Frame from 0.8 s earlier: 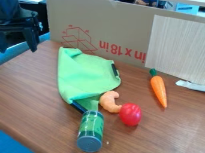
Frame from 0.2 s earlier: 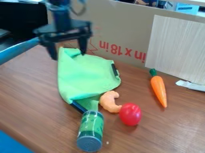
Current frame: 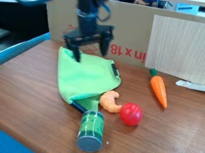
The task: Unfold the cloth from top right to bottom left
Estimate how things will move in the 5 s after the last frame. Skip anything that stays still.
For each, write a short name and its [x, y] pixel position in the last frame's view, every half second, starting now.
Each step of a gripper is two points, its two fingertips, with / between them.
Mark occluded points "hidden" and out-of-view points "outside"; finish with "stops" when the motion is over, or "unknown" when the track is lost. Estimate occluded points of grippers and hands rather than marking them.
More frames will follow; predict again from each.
green cloth: [86, 77] [86, 77] [86, 77] [86, 77] [86, 77] [86, 77] [86, 77] [87, 76] [86, 76] [84, 76] [67, 77]
black robot gripper: [78, 62]/[103, 56] [94, 65]/[118, 59] [99, 69]/[122, 63] [109, 69]/[130, 64] [110, 71]/[131, 67] [109, 74]/[129, 71] [111, 75]/[126, 74] [115, 74]/[119, 73] [100, 60]/[104, 59] [67, 47]/[71, 45] [28, 46]/[32, 44]

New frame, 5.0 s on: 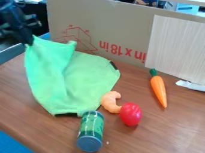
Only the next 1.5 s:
green cloth: [67, 77] [59, 76] [58, 78] [57, 80]
black robot gripper: [28, 46]/[32, 44] [9, 44]/[15, 42] [5, 52]/[16, 49] [1, 60]/[17, 55]

